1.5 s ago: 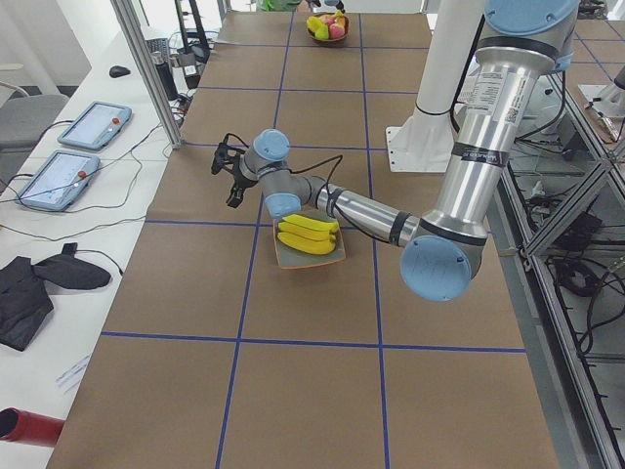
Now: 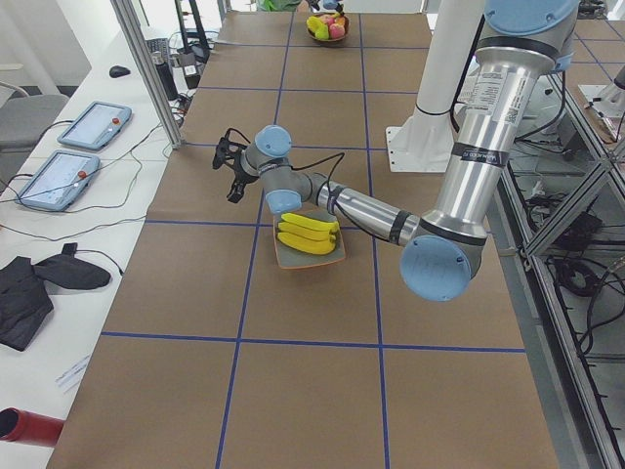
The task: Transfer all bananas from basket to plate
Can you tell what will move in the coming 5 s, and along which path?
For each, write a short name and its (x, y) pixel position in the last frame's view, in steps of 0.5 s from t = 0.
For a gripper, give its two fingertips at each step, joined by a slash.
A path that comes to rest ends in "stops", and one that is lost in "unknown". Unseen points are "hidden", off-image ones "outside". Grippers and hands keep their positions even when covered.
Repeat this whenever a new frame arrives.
yellow banana: (327, 14) (324, 11) (321, 9) (319, 7) hidden hidden (263, 38) (277, 56) (291, 74) (300, 83) (304, 84)
robot's left gripper: (229, 197)/(237, 172) (230, 196)/(238, 171) (231, 196)/(239, 171) (231, 198)/(238, 173) (231, 200)/(238, 175) (234, 197)/(237, 171) (248, 167)/(247, 141) (266, 137)/(264, 112) (276, 119)/(274, 93) (286, 112)/(285, 86) (295, 107)/(294, 81)
robot's right gripper: (345, 17)/(341, 13) (344, 16)/(342, 14) (342, 15)/(339, 13) outside outside (286, 5)/(284, 2) (283, 48)/(283, 45) (295, 71)/(295, 69) (316, 82)/(315, 81) (324, 86)/(322, 86) (325, 89)/(323, 89)

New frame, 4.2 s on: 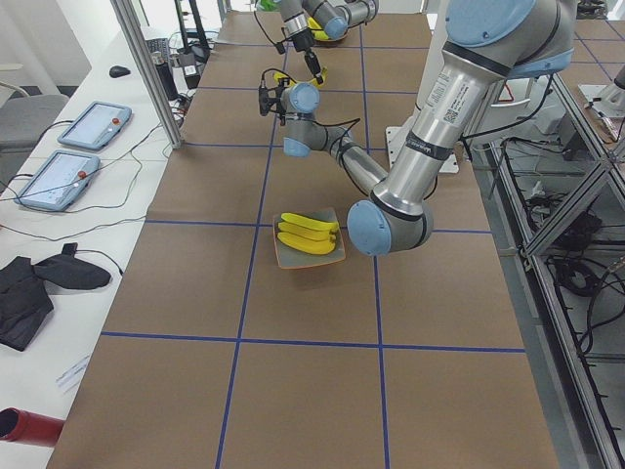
yellow banana: (298, 82) (302, 84) (305, 84) (307, 84) (309, 84) (310, 84) (310, 85) (309, 87) (308, 89) (302, 101) (285, 127)
robot's left gripper: (280, 116)/(279, 90) (291, 109)/(290, 83) (297, 105)/(297, 80) (300, 105)/(299, 80) (302, 103)/(301, 78) (301, 102)/(300, 79) (300, 98)/(300, 88) (300, 98)/(300, 89) (299, 102)/(299, 93) (295, 113)/(295, 104) (275, 139)/(274, 129)
robot's right gripper: (321, 84)/(320, 84) (325, 88)/(323, 88) (325, 89)/(323, 89) (326, 89)/(324, 88) (328, 90)/(325, 89) (329, 90)/(327, 89) (329, 89)/(327, 89) (329, 87)/(325, 86) (321, 80)/(318, 79) (307, 58)/(306, 59) (282, 42)/(284, 39)

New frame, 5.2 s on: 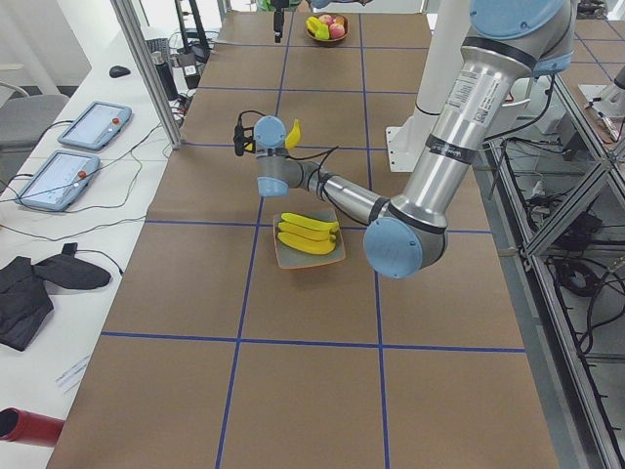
yellow banana: (277, 140) (288, 179) (300, 218) (306, 236) stops
robot's left gripper: (269, 155)/(269, 146) (266, 207)/(268, 197) (277, 239)/(281, 229) (281, 246)/(285, 236) (287, 247)/(290, 237) (288, 250)/(291, 239) (285, 255)/(292, 234) (268, 251)/(278, 225) (224, 254)/(232, 227) (186, 282)/(200, 257) (173, 316)/(195, 288)
robot's right gripper: (278, 44)/(280, 39) (279, 51)/(281, 44) (280, 55)/(282, 47) (282, 57)/(284, 49) (283, 58)/(285, 50) (283, 60)/(285, 51) (284, 60)/(285, 51) (283, 59)/(285, 51) (281, 56)/(284, 46) (281, 43)/(283, 32) (280, 21)/(281, 12)

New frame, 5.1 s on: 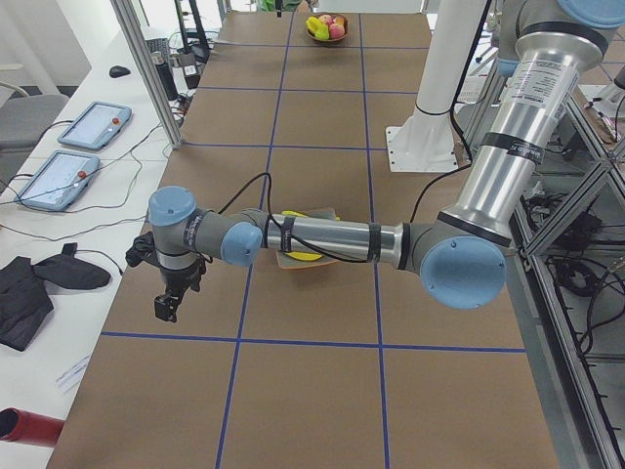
robot's left gripper: (174, 318)/(196, 291) (185, 340)/(207, 311) (202, 358)/(222, 328) (227, 333)/(240, 300) (244, 321)/(254, 289) (246, 323)/(256, 290) stops
robot's right gripper: (281, 19)/(282, 11) (295, 10)/(296, 3) (303, 8)/(305, 2) (306, 9)/(308, 3) (308, 9)/(309, 3) (308, 9)/(310, 3) (308, 9)/(310, 3) (309, 9)/(311, 3) (310, 8)/(312, 2) (317, 7)/(319, 2) (316, 7)/(318, 1)

